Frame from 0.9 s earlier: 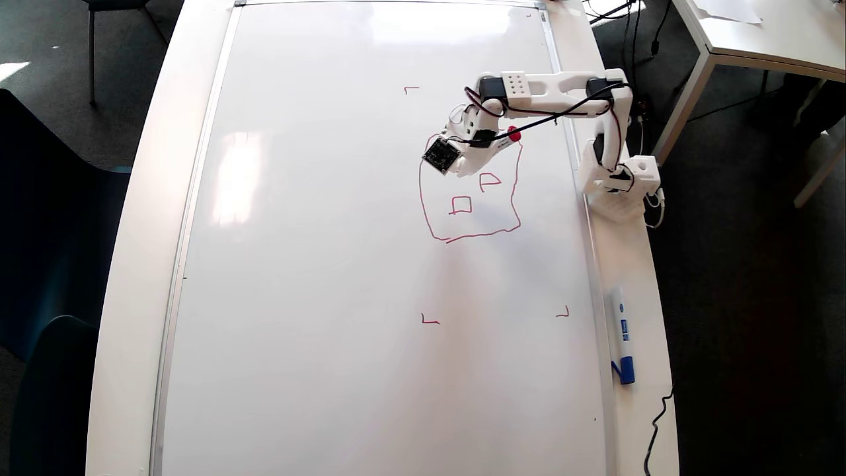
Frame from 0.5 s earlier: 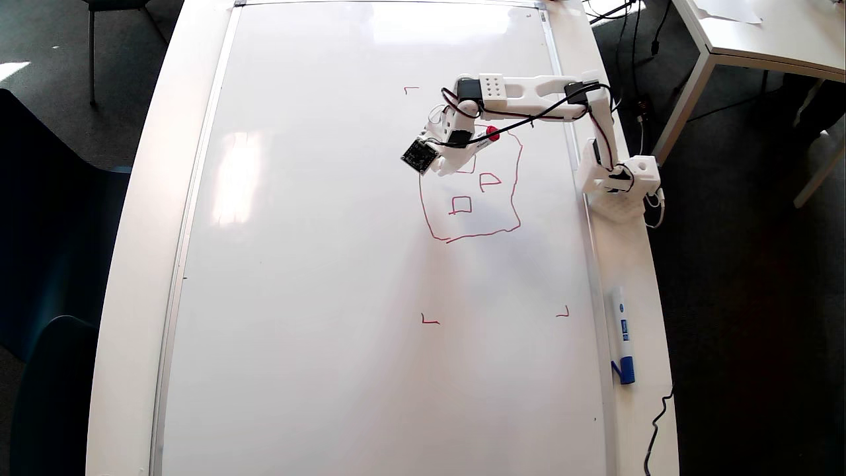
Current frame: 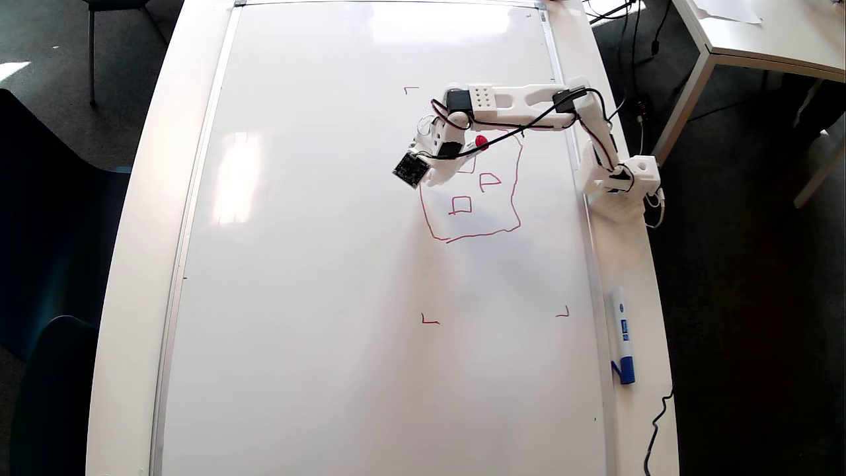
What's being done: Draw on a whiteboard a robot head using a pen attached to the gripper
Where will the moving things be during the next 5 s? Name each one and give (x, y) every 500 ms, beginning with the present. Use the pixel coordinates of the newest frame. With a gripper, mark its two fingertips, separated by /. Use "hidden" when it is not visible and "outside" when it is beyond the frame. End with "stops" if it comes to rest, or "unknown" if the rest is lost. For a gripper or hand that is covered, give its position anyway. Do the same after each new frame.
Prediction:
red whiteboard marker: (453, 161) (453, 168) (451, 172) (442, 173) (434, 176) (431, 181) (426, 184) (423, 174) (429, 166) (434, 168) (438, 171)
gripper: (416, 183)/(416, 183) (420, 194)/(420, 194) (411, 195)/(411, 195) (408, 197)/(408, 197) (399, 198)/(399, 197) (400, 207)/(400, 207) (388, 207)/(388, 207) (385, 190)/(385, 190) (400, 186)/(400, 186) (403, 192)/(403, 192) (402, 196)/(402, 196)

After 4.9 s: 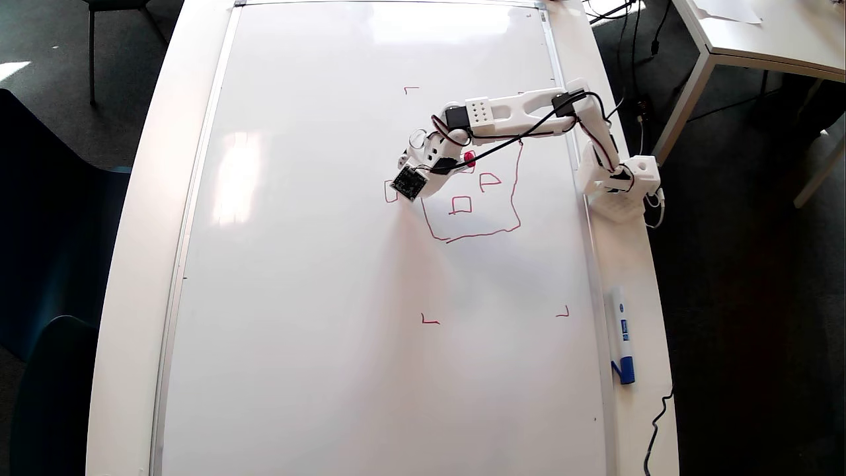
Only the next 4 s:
red whiteboard marker: (435, 175) (452, 157) (469, 140) (486, 123) (503, 105) (523, 85) (567, 59) (620, 52) (642, 57)
gripper: (402, 198)/(403, 197) (394, 165)/(394, 165) (438, 156)/(438, 156) (457, 141)/(457, 140) (470, 113)/(470, 113) (486, 92)/(486, 92) (551, 48)/(551, 48) (642, 42)/(642, 42) (673, 50)/(673, 50)

